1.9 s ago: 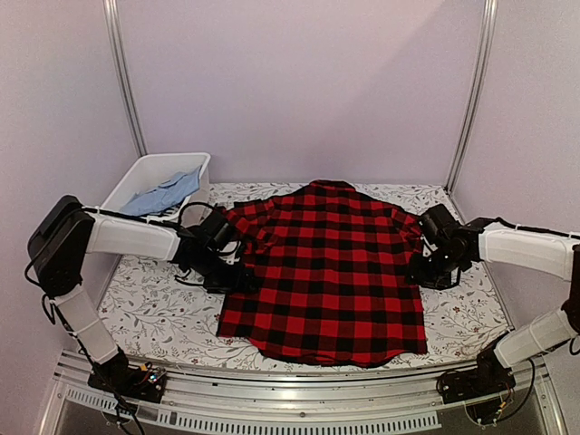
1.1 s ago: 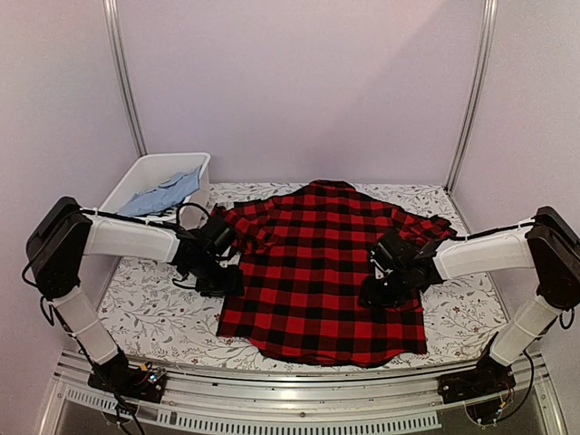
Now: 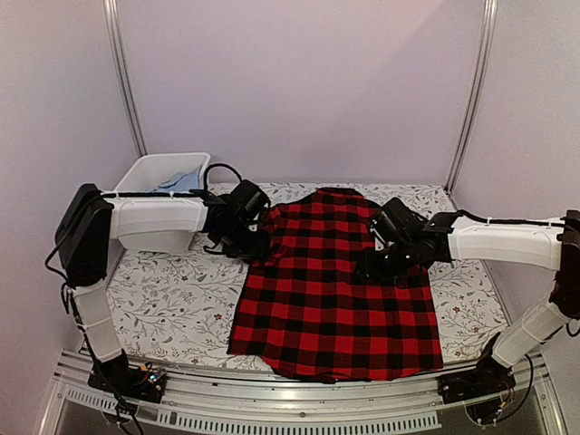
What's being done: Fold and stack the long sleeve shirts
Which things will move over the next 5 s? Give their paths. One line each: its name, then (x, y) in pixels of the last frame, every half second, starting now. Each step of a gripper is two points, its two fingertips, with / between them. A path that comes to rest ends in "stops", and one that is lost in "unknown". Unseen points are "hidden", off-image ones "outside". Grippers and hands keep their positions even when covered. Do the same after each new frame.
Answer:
robot's left gripper: (247, 254)/(268, 255) (258, 246)/(279, 249) (263, 253)/(281, 258) (258, 243)/(258, 243) (206, 195)/(206, 195) (197, 196)/(198, 196) (199, 199)/(199, 199) (200, 200)/(200, 200) (200, 200)/(201, 200) (200, 200)/(201, 200) (199, 192)/(200, 192)
robot's right gripper: (354, 275)/(371, 275) (333, 279)/(351, 278) (315, 283)/(332, 282) (297, 285)/(315, 282) (236, 304)/(249, 301) (222, 342)/(229, 342) (223, 348)/(231, 348) (226, 353)/(234, 352) (228, 355)/(235, 354) (233, 355)/(236, 355) (235, 352)/(235, 352)

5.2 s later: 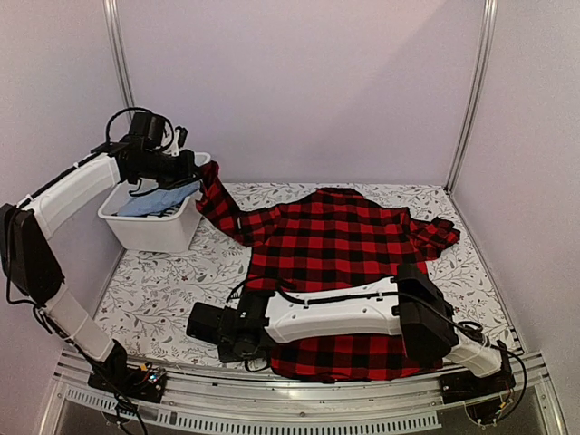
red and black plaid shirt: (336, 283) (343, 281) (350, 279) (357, 276) (360, 277) (362, 281) (363, 284) (364, 287) (364, 291) stops
robot's left gripper: (201, 176)/(202, 176) (234, 137)/(234, 137) (296, 130)/(296, 130) (324, 115)/(324, 115) (344, 120)/(344, 120) (361, 133)/(362, 133) (367, 137)/(367, 137) (367, 153)/(367, 153) (342, 185)/(342, 185) (322, 252)/(322, 252) (316, 298)/(319, 299)
robot's right gripper: (241, 348)/(241, 348) (267, 329)/(267, 329) (306, 348)/(306, 348) (319, 359)/(319, 359) (333, 366)/(333, 366) (336, 367)/(336, 367) (339, 369)/(339, 369) (327, 360)/(357, 368) (353, 309)/(384, 321) (370, 275)/(399, 289) (368, 262)/(398, 272)

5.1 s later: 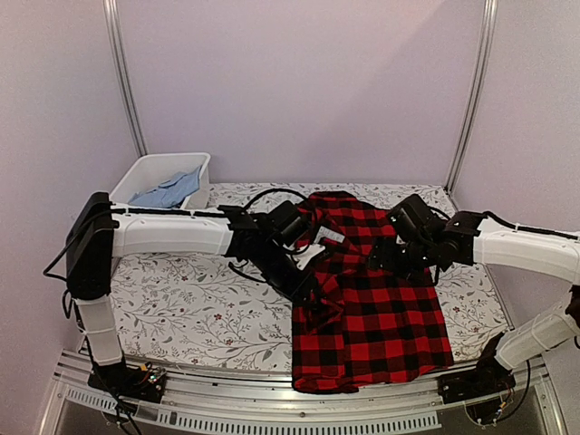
red and black plaid shirt: (365, 294) (365, 294) (365, 294) (365, 294) (365, 294) (365, 294) (353, 295) (341, 296) stops
robot's left gripper: (310, 301)/(319, 307) (291, 260)/(305, 262) (309, 227)/(321, 228) (309, 224)/(319, 223) (319, 218)/(327, 217) (315, 230)/(324, 229) (297, 233)/(306, 231) (284, 213)/(292, 211) (288, 213)/(297, 211) (290, 212)/(300, 211) (293, 219)/(303, 218)
robot's right gripper: (366, 262)/(395, 271) (359, 262)/(384, 269) (354, 254)/(375, 261) (352, 258)/(371, 264) (354, 257)/(372, 262) (352, 262)/(370, 266) (331, 267)/(351, 269) (314, 268)/(337, 272) (350, 238)/(368, 243) (360, 229)/(376, 235) (349, 232)/(369, 235)

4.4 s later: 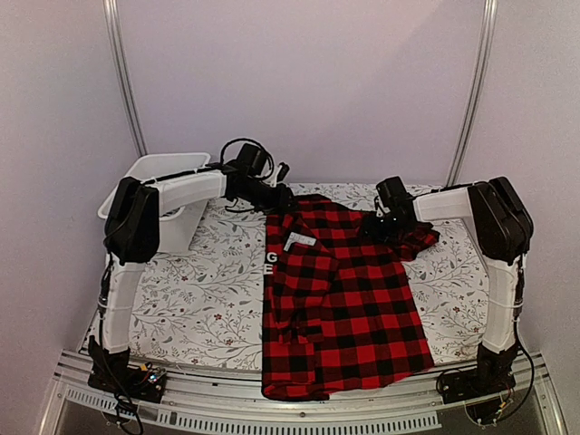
robot's left gripper: (290, 211)/(300, 209) (293, 219)/(303, 217) (294, 223)/(303, 221) (301, 221)/(306, 220) (305, 220)/(305, 220) (308, 208)/(308, 208) (308, 203)/(311, 202) (285, 223)/(297, 221) (276, 286)/(286, 285) (283, 312)/(293, 312) (282, 319)/(293, 319)
robot's right gripper: (360, 234)/(375, 239) (353, 230)/(373, 233) (335, 246)/(354, 247) (330, 253)/(346, 254) (334, 258)/(336, 258) (340, 252)/(341, 252) (341, 254)/(350, 254) (329, 263)/(347, 261) (321, 316)/(336, 314) (322, 328)/(336, 327) (318, 331)/(330, 330)

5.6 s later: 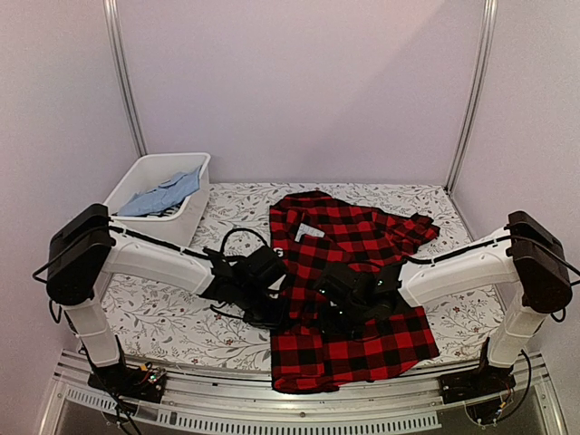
red and black plaid shirt: (344, 293) (344, 293) (344, 293) (344, 293) (344, 293) (341, 292) (310, 285) stops
robot's left gripper: (287, 327)/(291, 328) (289, 329)/(289, 329) (283, 342)/(283, 342) (274, 329)/(284, 330) (261, 285)/(271, 284) (273, 281)/(273, 281) (243, 262)/(245, 262) (239, 239)/(249, 239) (243, 223)/(258, 222) (244, 224)/(259, 223) (248, 230)/(261, 227)
robot's right gripper: (320, 331)/(322, 331) (319, 339)/(319, 339) (315, 353)/(315, 353) (307, 343)/(325, 341) (326, 285)/(343, 286) (333, 271)/(349, 272) (345, 261)/(360, 263) (390, 231)/(404, 237) (412, 221)/(425, 228) (409, 226)/(416, 230) (407, 221)/(407, 221)

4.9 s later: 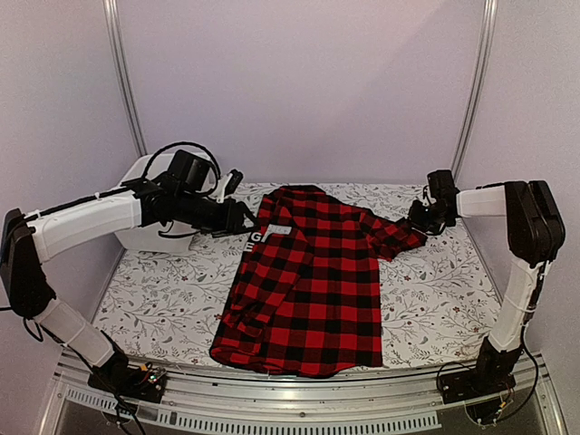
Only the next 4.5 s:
robot's left gripper: (247, 230)/(261, 227) (264, 235)/(276, 228) (278, 251)/(290, 236) (277, 266)/(289, 249) (263, 265)/(277, 252) (235, 243)/(253, 238) (256, 269)/(279, 276) (265, 265)/(283, 274) (282, 258)/(282, 258) (283, 219)/(283, 219)
robot's right gripper: (408, 223)/(408, 223) (356, 214)/(356, 214) (298, 248)/(298, 248) (287, 259)/(287, 259) (283, 262)/(284, 261) (265, 237)/(276, 229) (307, 242)/(327, 235) (327, 256)/(348, 249) (346, 267)/(367, 265) (364, 302)/(384, 303)

